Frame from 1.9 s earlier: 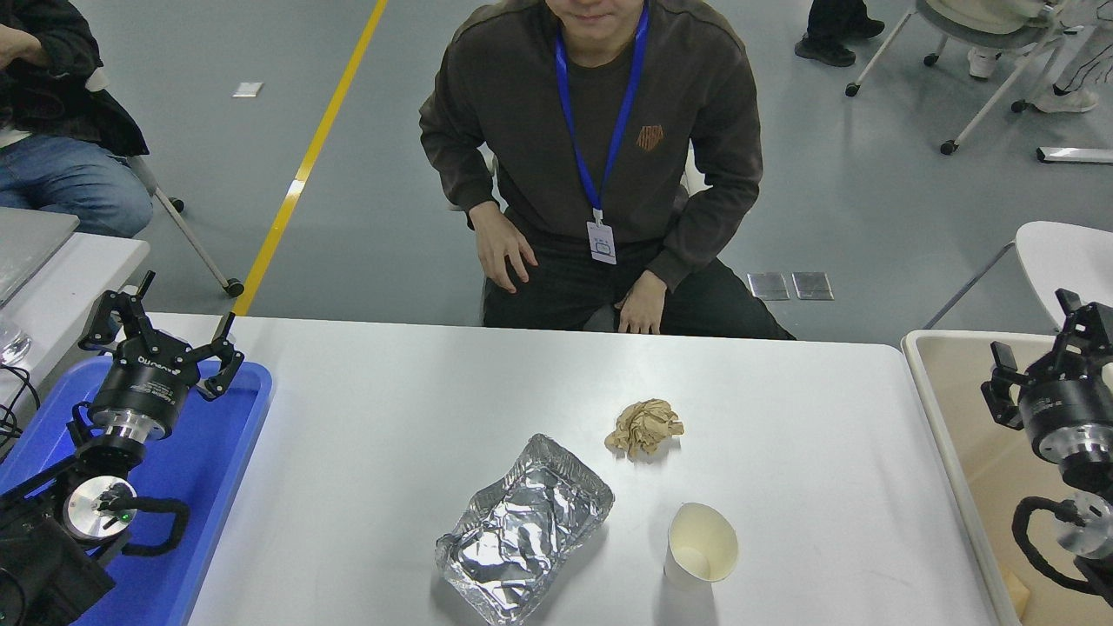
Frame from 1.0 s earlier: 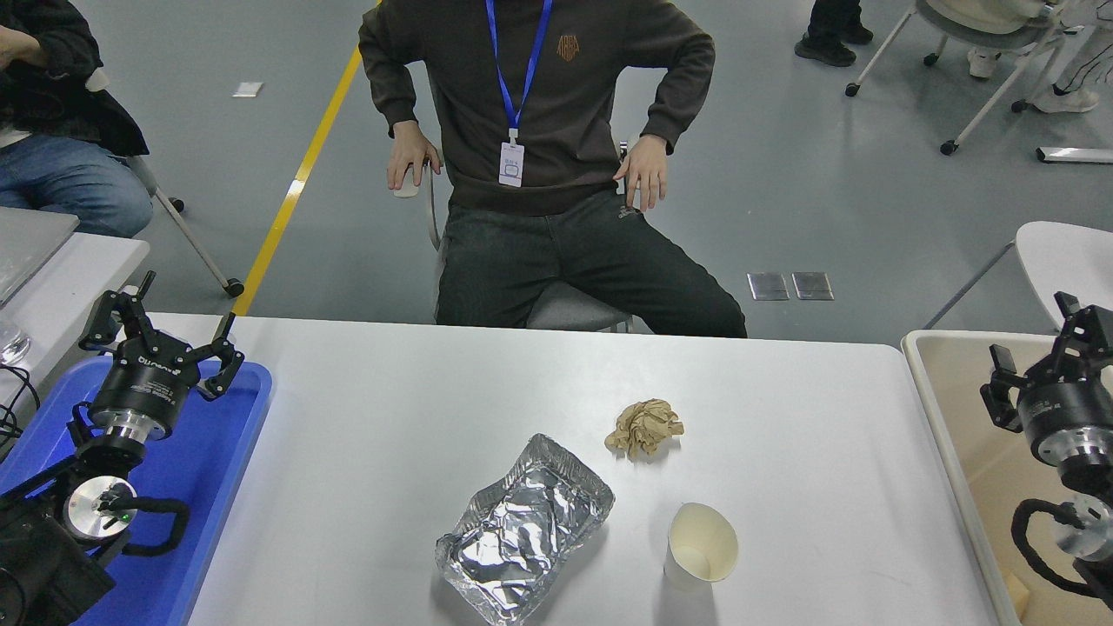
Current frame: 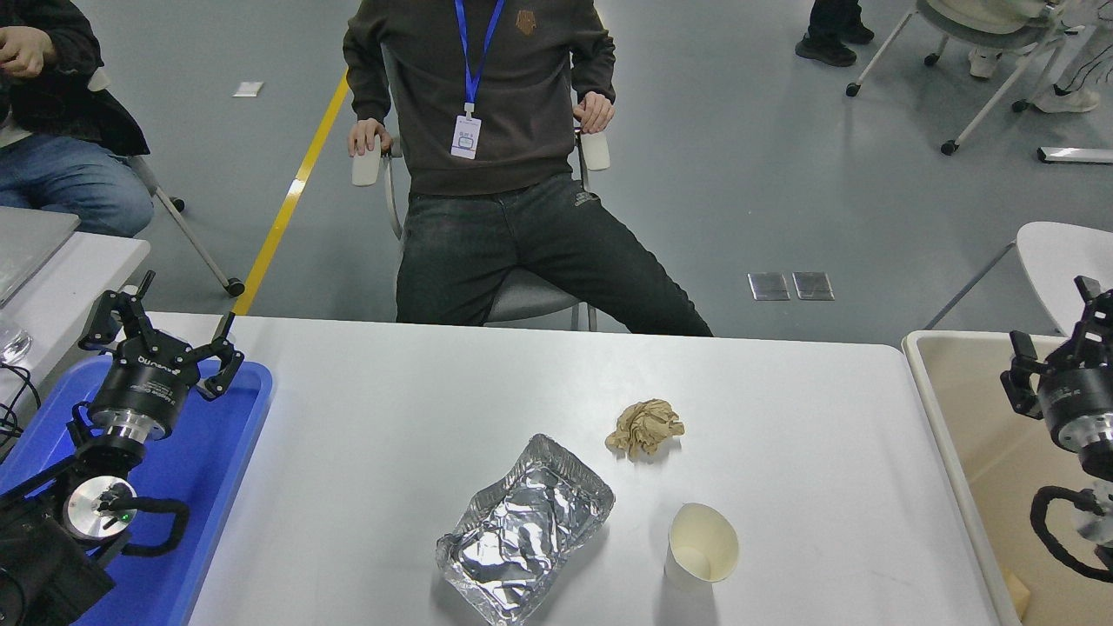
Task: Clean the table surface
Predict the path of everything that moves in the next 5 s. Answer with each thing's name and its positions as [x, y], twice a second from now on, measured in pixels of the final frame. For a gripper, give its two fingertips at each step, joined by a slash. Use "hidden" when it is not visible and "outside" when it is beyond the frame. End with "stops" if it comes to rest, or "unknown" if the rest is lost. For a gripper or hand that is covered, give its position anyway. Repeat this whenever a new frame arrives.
white paper cup: [699, 548] [699, 548] [699, 548] [699, 548] [699, 548] [699, 548] [699, 548] [701, 548] [708, 547] [697, 533] [653, 475]
robot's right gripper: [1087, 276]/[1024, 326] [1081, 216]/[1041, 277] [966, 238]/[999, 277] [819, 346]/[868, 332] [696, 442]/[732, 396] [677, 513]/[708, 460] [688, 538]/[720, 489] [699, 554]/[722, 522] [713, 536]/[713, 536] [705, 534]/[705, 534] [664, 476]/[664, 476]

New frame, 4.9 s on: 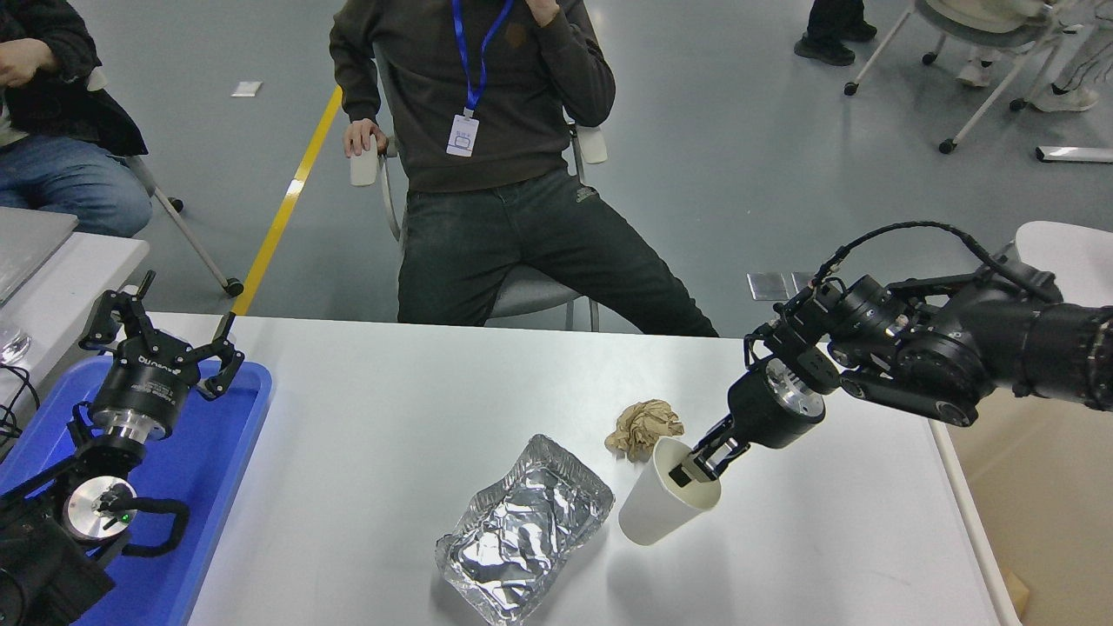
white paper cup: [668, 492] [578, 377] [643, 195] [758, 126] [959, 178] [1083, 261] [1101, 356] [1087, 443] [1070, 486] [1057, 495] [1047, 497]
robot's right gripper: [675, 488]/[675, 488] [581, 376]/[581, 376] [615, 174]/[615, 174] [794, 126]/[794, 126] [985, 185]/[985, 185] outside outside [1110, 459]/[1110, 459] [1089, 500]/[1089, 500] [1075, 510]/[1075, 510] [1068, 476]/[1109, 516]

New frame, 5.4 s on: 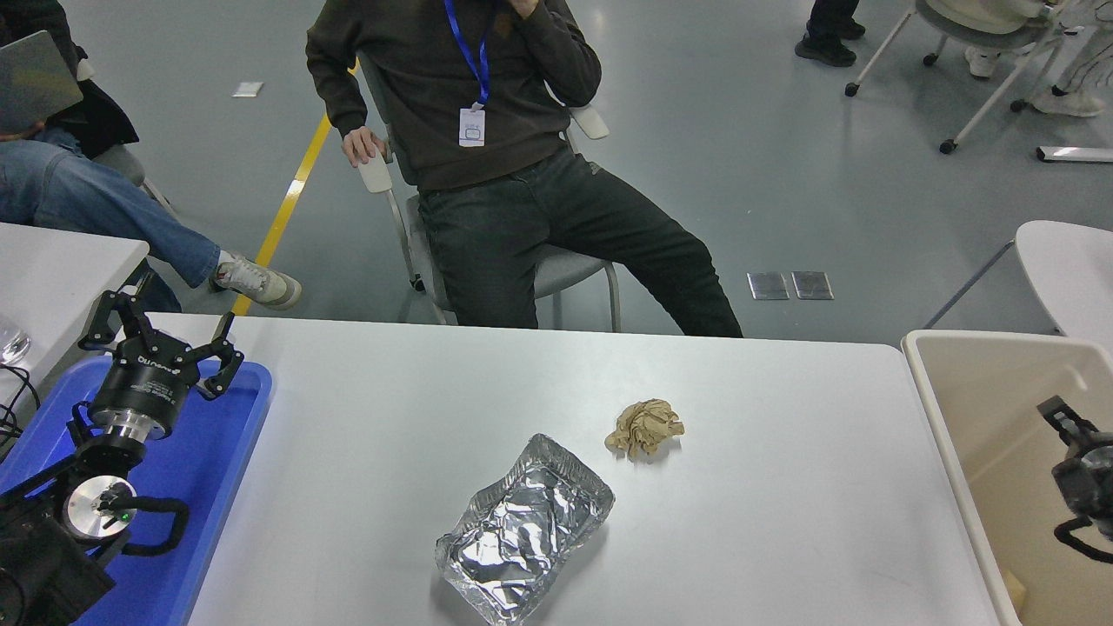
robot's right gripper: [1060, 421]/outside outside outside outside/[1090, 6] outside/[1002, 34] [986, 115]/[932, 179] [903, 197]/[857, 252] [903, 217]/[857, 270] [920, 202]/[879, 258] [887, 120]/[880, 183] [679, 155]/[725, 176]

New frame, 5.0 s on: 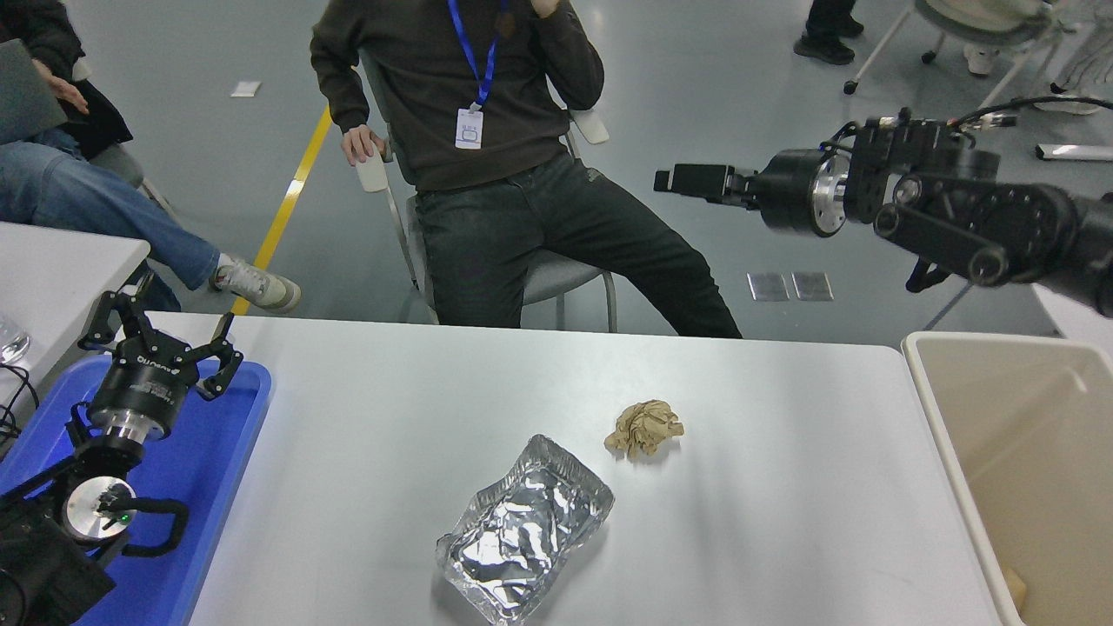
aluminum foil tray: [525, 529] [525, 529] [525, 529] [525, 529] [525, 529] [524, 529] [523, 531] [527, 534] [520, 524] [473, 460] [469, 309]
robot's right gripper: [673, 160]/[721, 179] [563, 321]/[614, 299] [568, 408]/[612, 380] [576, 454]/[620, 428] [569, 485]/[613, 460] [543, 510]/[587, 486] [554, 512]/[579, 497] [590, 508]/[590, 508] [593, 500]/[593, 500] [538, 444]/[538, 444] [504, 305]/[504, 305]

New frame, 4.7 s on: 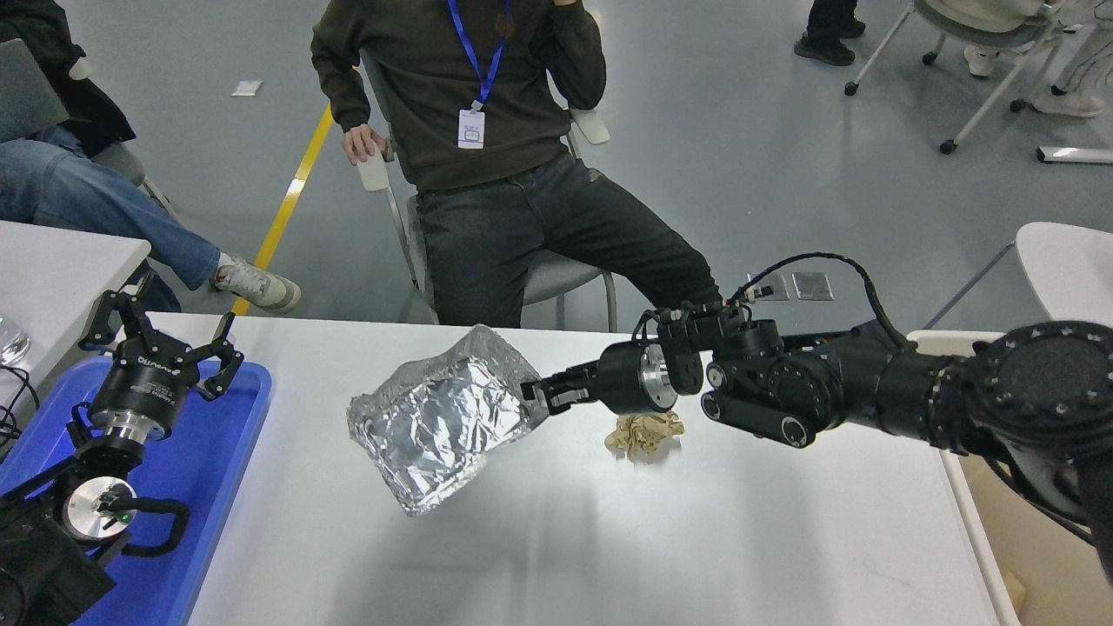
aluminum foil tray: [447, 416] [484, 236] [598, 53] [879, 58] [1054, 106] [1102, 178] hidden [1103, 358] [1078, 442] [1061, 464] [1054, 468]
robot's right gripper: [516, 390]/[516, 390] [512, 251]/[512, 251] [654, 94]/[654, 94] [938, 67]/[938, 67] outside outside outside outside outside outside outside

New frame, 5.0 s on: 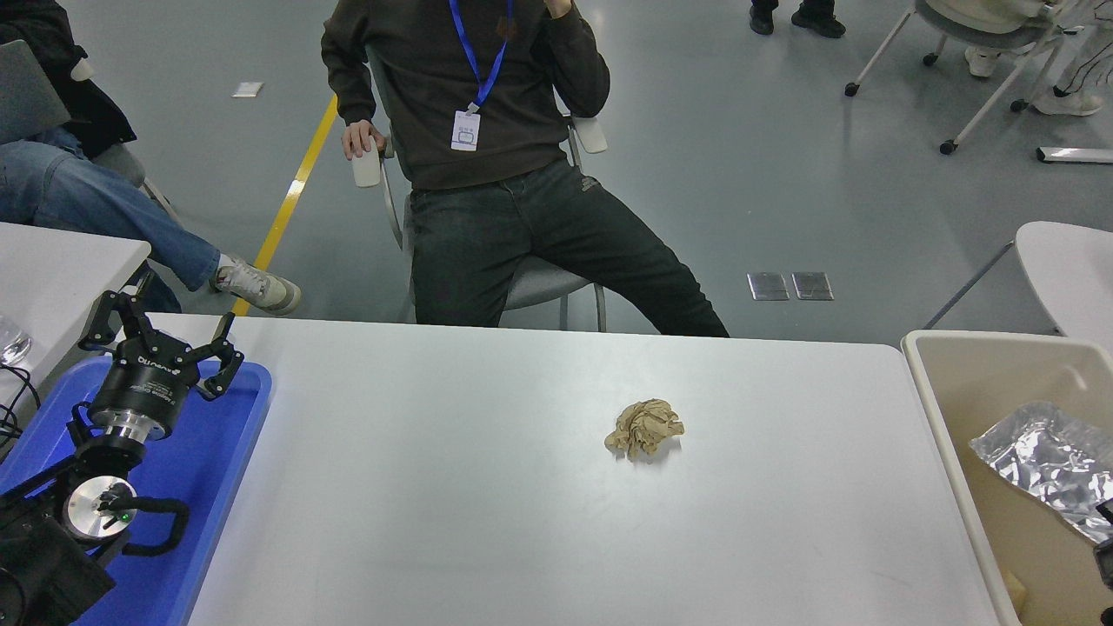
robot's right gripper: outside outside outside outside outside outside/[993, 79] [974, 73]/[901, 133] [930, 194]/[867, 241] [911, 267]/[852, 308] [915, 269]/[857, 311] [823, 225]/[808, 279]

